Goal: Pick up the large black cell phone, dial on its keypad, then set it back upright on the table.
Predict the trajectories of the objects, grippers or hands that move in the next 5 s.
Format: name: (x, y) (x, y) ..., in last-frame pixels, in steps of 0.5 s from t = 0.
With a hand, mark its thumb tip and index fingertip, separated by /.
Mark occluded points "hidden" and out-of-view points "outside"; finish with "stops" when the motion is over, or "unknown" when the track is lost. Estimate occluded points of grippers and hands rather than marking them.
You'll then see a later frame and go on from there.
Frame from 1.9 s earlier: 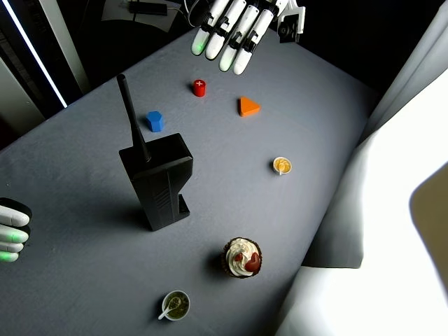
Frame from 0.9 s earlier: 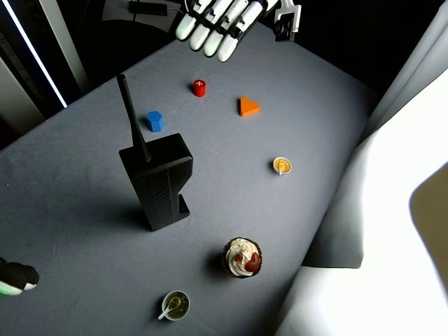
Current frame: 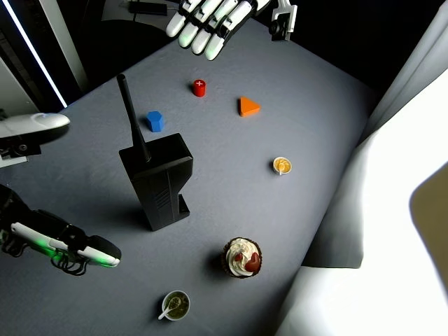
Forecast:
large black cell phone: (158, 176) (158, 176) (158, 176) (158, 176) (155, 171) (156, 171) (155, 159) (150, 134) (147, 101) (145, 84) (145, 85)
left robot hand: (69, 123)/(120, 257) (98, 125)/(142, 242) (117, 130)/(162, 237) (132, 122)/(183, 225) (137, 130)/(199, 217) (136, 146)/(198, 193) (133, 141)/(196, 162) (130, 123)/(200, 135) (125, 93)/(200, 99) (122, 77)/(202, 80) (122, 78)/(201, 80)
right robot hand: (199, 3)/(170, 35) (205, 11)/(176, 46) (206, 11)/(178, 46) (205, 10)/(176, 44) (205, 10)/(175, 43) (205, 10)/(175, 43) (205, 12)/(175, 46) (206, 15)/(177, 50) (218, 40)/(190, 82) (229, 65)/(209, 100) (220, 66)/(193, 101)

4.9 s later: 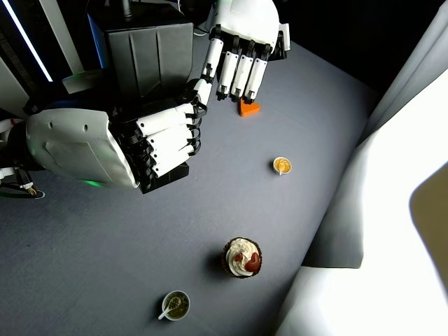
large black cell phone: (145, 85) (143, 84) (143, 85) (142, 85) (141, 88) (139, 87) (130, 116) (117, 144) (108, 157) (100, 168) (92, 178)
left robot hand: (122, 78)/(202, 81) (121, 77)/(200, 80) (120, 78)/(200, 80) (119, 78)/(200, 81) (117, 80)/(198, 83) (116, 80)/(196, 82) (116, 99)/(193, 108) (115, 129)/(181, 143) (121, 142)/(172, 159) (129, 151)/(163, 171) (136, 160)/(155, 182)
right robot hand: (223, 66)/(196, 102) (208, 64)/(181, 94) (208, 64)/(183, 96) (213, 67)/(191, 105) (216, 78)/(197, 122) (210, 77)/(190, 114) (208, 59)/(185, 87) (196, 36)/(168, 45) (194, 38)/(175, 42) (196, 45)/(189, 52) (198, 53)/(204, 61)

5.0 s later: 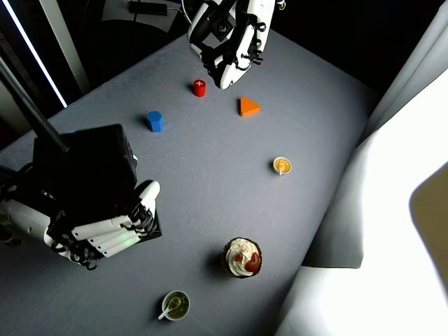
large black cell phone: (92, 178) (84, 188) (76, 196) (71, 195) (70, 197) (69, 199) (65, 200) (62, 199) (61, 199) (66, 203) (75, 208)
left robot hand: (136, 160)/(155, 182) (129, 163)/(147, 187) (121, 166)/(140, 190) (110, 165)/(136, 187) (107, 168)/(133, 189) (104, 171)/(130, 190) (100, 171)/(124, 190) (97, 170)/(122, 188) (97, 170)/(121, 189) (93, 170)/(126, 197) (86, 169)/(135, 211)
right robot hand: (198, 53)/(204, 61) (190, 48)/(197, 60) (183, 42)/(189, 57) (179, 34)/(182, 51) (183, 20)/(183, 67) (188, 6)/(185, 82) (189, 3)/(184, 85) (189, 2)/(183, 84) (189, 2)/(183, 84) (192, 2)/(186, 85) (197, 2)/(190, 87)

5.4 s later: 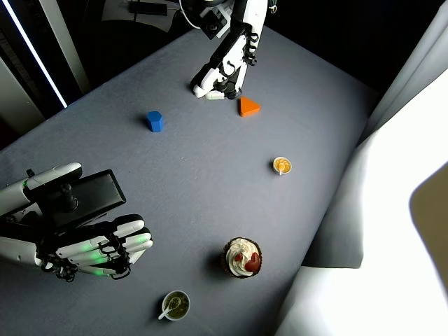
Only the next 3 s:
large black cell phone: (83, 212) (73, 202) (64, 192) (51, 193) (43, 195) stops
left robot hand: (81, 168)/(143, 222) (70, 151)/(139, 205) (59, 134)/(135, 189) (29, 109)/(113, 168) (6, 79)/(88, 145) (0, 36)/(58, 108) (0, 7)/(37, 76)

